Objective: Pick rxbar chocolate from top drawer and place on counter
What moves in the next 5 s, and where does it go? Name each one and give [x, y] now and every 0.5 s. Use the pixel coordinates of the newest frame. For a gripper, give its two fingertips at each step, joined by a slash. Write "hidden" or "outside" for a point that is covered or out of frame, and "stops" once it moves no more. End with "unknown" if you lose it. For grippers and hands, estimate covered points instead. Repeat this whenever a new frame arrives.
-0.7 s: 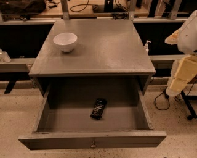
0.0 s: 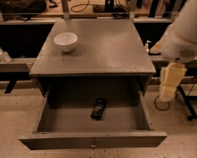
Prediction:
robot gripper with yellow fingers: [150, 52]/[164, 100] [137, 60]/[159, 105] [124, 68]/[155, 109] [112, 75]/[146, 108] [102, 78]/[141, 106] [93, 85]/[131, 107] [83, 91]/[122, 108] [76, 105]/[114, 112] [75, 109]/[112, 113] [77, 110]/[110, 113] [83, 110]/[106, 112]

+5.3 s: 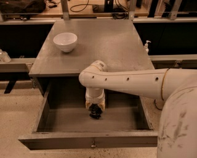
black rxbar chocolate bar: [96, 108] [97, 103] [98, 98] [105, 87] [113, 77] [119, 57] [125, 38] [115, 40] [107, 50] [100, 55] [99, 54]
robot gripper with yellow fingers: [87, 108]/[103, 111] [89, 104]/[103, 107] [91, 100]/[103, 104] [97, 87]/[110, 93] [107, 76]/[121, 84] [112, 54]/[125, 64] [117, 32]/[129, 45] [109, 35]/[118, 46] [102, 45]/[109, 54] [96, 50]/[102, 59] [94, 45]/[105, 61]

